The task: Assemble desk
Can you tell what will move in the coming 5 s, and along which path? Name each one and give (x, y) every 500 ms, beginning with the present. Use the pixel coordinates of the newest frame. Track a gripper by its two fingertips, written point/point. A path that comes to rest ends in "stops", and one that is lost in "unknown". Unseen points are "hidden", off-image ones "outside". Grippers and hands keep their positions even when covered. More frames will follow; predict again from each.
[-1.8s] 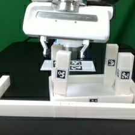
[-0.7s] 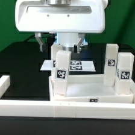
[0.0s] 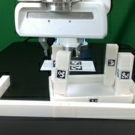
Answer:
white desk leg: (62, 73) (60, 73) (58, 73) (58, 73) (59, 73) (59, 73) (59, 73) (59, 73) (58, 73) (58, 74) (57, 74)
gripper: (49, 55)/(74, 56) (55, 55)/(67, 56) (55, 55)/(65, 57) (57, 55)/(63, 58) (58, 55)/(64, 58) (54, 56)/(73, 60) (47, 57)/(74, 58) (44, 58)/(71, 57) (50, 58)/(65, 57) (51, 57)/(63, 58) (51, 57)/(61, 59)

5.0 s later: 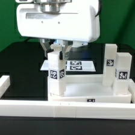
white desk leg: (57, 74) (57, 74) (58, 74) (59, 74) (59, 74) (59, 74) (59, 75) stops
white desk top with attached legs: (88, 90) (89, 91) (90, 92) (91, 92) (91, 92) (91, 92) (90, 92) (91, 92) stops
gripper: (51, 57)/(61, 59) (53, 57)/(59, 60) (49, 57)/(67, 61) (49, 58)/(75, 60) (46, 59)/(74, 59) (46, 60)/(70, 59) (52, 59)/(64, 59) (52, 59)/(64, 60) (56, 59)/(64, 61) (55, 58)/(66, 63) (49, 58)/(72, 63)

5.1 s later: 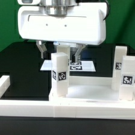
white desk leg: (60, 75) (60, 75) (60, 75) (59, 76) (56, 76) (54, 76) (55, 76) stops
white desk top with attached legs: (92, 92) (92, 92) (92, 92) (90, 93) (88, 93) stops
gripper: (48, 59)/(72, 62) (46, 60)/(74, 60) (44, 60)/(70, 59) (51, 60)/(63, 59) (50, 60)/(62, 61) (50, 59)/(59, 61) (52, 59)/(58, 62) (48, 59)/(67, 63) (45, 60)/(72, 61) (42, 61)/(70, 60) (49, 61)/(61, 60)

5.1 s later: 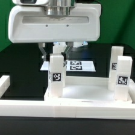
white desk leg: (56, 76) (55, 76) (54, 76) (54, 76) (54, 76) (54, 76) (54, 76) (54, 76) (54, 76) (53, 76) (55, 73)
white desk top with attached legs: (88, 93) (88, 93) (88, 92) (87, 92) (87, 92) (87, 92) (87, 92) (87, 92) (86, 92) (86, 92) (89, 89)
gripper: (49, 61)/(61, 60) (49, 60)/(61, 61) (50, 59)/(59, 61) (51, 59)/(57, 62) (49, 58)/(61, 64) (44, 60)/(68, 63) (41, 62)/(69, 61) (39, 62)/(67, 60) (47, 62)/(59, 61) (47, 60)/(58, 61) (48, 58)/(59, 60)

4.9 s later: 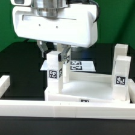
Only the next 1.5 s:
gripper: (49, 58)/(59, 60) (45, 57)/(63, 62) (55, 45)/(76, 50) (61, 43)/(82, 48)

